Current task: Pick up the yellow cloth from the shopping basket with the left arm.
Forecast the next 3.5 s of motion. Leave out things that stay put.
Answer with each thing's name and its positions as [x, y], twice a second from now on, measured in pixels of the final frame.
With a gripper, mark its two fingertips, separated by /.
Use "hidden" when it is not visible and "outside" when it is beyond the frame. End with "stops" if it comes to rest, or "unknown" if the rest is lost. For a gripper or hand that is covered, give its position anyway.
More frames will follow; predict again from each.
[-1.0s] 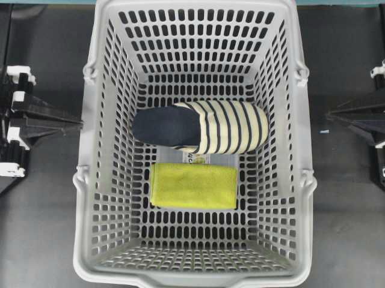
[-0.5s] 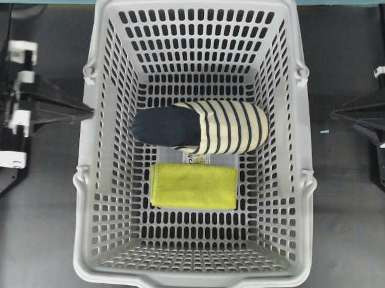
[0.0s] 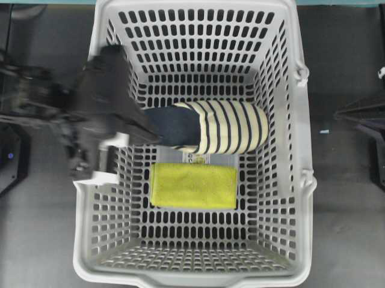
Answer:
yellow cloth: [193, 185] [193, 185] [193, 185] [193, 185] [192, 185] [192, 179] [187, 146] [189, 143]
robot's left gripper: [175, 137]/[174, 142] [213, 150]/[206, 199] [217, 164]/[212, 209] [203, 169]/[199, 210] [200, 182]/[198, 197] [211, 178]/[209, 189] [201, 139]/[199, 151] [204, 137]/[202, 149]
robot's right gripper: [346, 130]/[345, 121] [347, 128]/[346, 119] [348, 147]/[343, 94] [351, 140]/[348, 88] [354, 139]/[351, 87] [359, 138]/[355, 85] stops

